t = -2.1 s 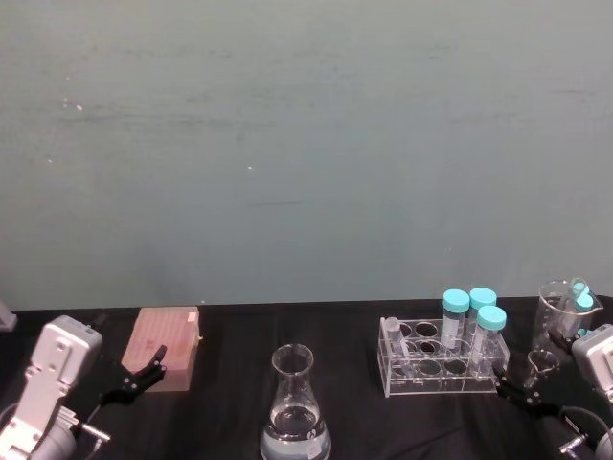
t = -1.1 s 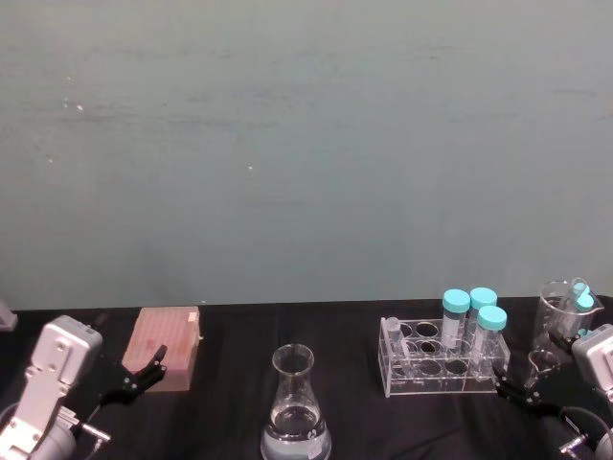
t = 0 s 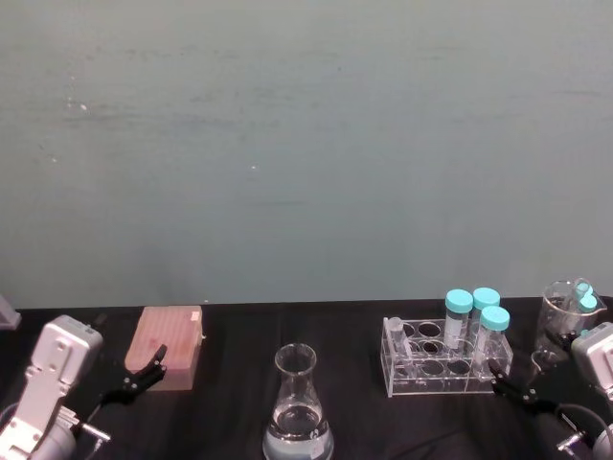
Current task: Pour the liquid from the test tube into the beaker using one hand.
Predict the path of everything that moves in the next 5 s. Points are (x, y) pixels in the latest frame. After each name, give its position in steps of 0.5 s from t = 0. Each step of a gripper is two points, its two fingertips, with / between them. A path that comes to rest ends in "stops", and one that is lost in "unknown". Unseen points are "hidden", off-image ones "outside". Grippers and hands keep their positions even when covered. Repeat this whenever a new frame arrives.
right gripper: (491, 362)/(548, 332) (446, 360)/(498, 320) (414, 359)/(461, 313) (398, 359)/(443, 313) (383, 359)/(426, 313) (379, 359)/(421, 313) (382, 357)/(423, 312) (380, 356)/(421, 311) (385, 351)/(418, 315) (391, 342)/(414, 320) (395, 335)/(411, 323)

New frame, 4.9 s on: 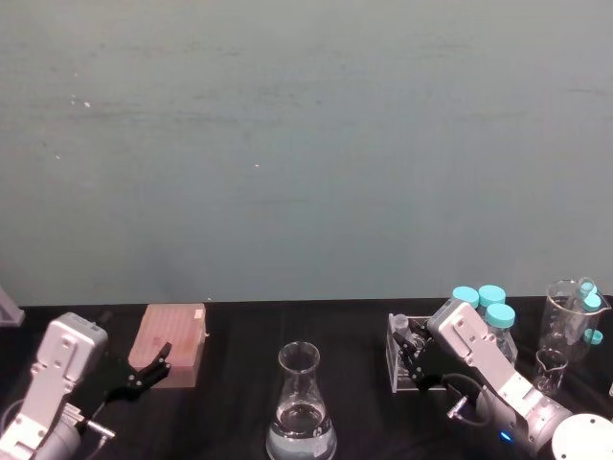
clear uncapped test tube: (408, 345) (407, 345) (407, 346) (408, 346) (409, 341) (409, 331) (407, 311) (396, 298) (377, 299) (360, 306) (348, 306)
right gripper: (396, 335)/(411, 323) (395, 334)/(410, 323) (396, 334)/(412, 324) (398, 334)/(415, 326) (399, 331)/(416, 322) (399, 321)/(417, 310) (395, 300)/(411, 288) (380, 288)/(395, 274) (358, 295)/(371, 278) (341, 310)/(350, 290) (334, 316)/(339, 297)

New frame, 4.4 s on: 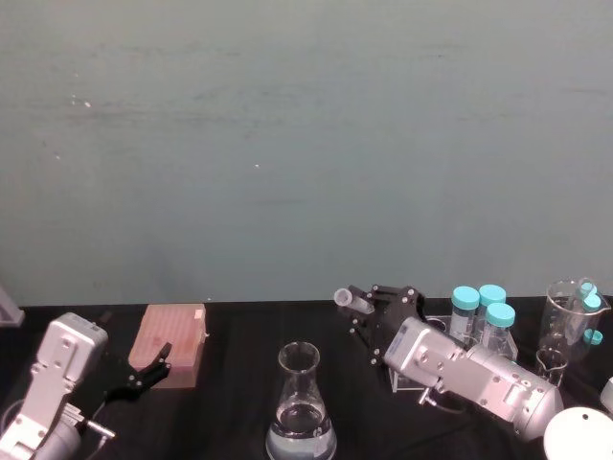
clear uncapped test tube: (362, 306) (351, 306) (340, 310) (337, 309) (333, 310) (331, 310) (329, 312) (328, 314) (328, 315) (327, 312) (325, 310)
right gripper: (342, 309)/(351, 288) (336, 314)/(342, 295) (328, 323)/(329, 304) (326, 323)/(327, 305) (324, 325)/(324, 309) (323, 326)/(321, 310) (320, 327)/(318, 313) (319, 329)/(317, 316) (318, 331)/(315, 319) (316, 328)/(314, 318) (315, 326)/(311, 316)

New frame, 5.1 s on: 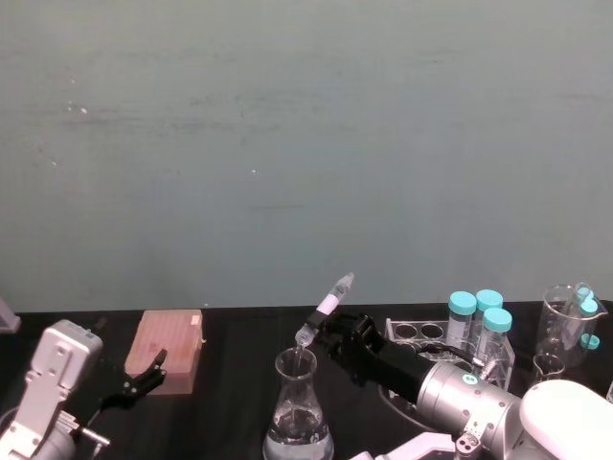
clear uncapped test tube: (325, 310) (325, 308) (326, 306) (346, 295) (388, 286) (415, 288) (419, 303) (419, 309) (419, 315) (417, 322) (413, 325)
right gripper: (314, 326)/(310, 316) (314, 326)/(311, 315) (315, 324)/(312, 313) (336, 310)/(338, 294) (377, 286)/(389, 273) (407, 278)/(424, 268) (414, 289)/(431, 282) (413, 296)/(431, 289) (413, 303)/(430, 296) (411, 309)/(428, 303) (407, 312)/(424, 306)

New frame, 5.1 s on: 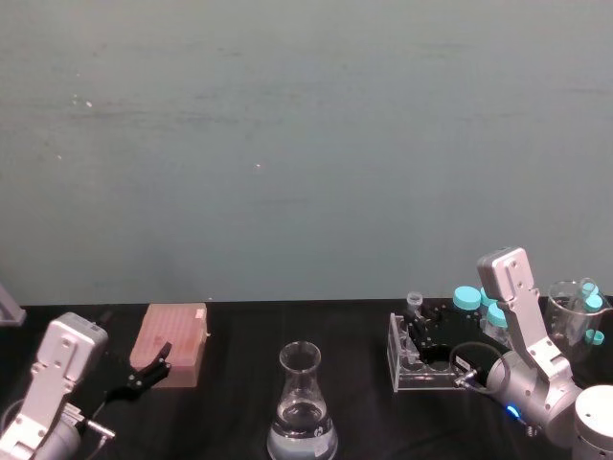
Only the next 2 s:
right gripper: (406, 312)/(423, 307) (396, 316)/(430, 298) (389, 322)/(437, 295) stops

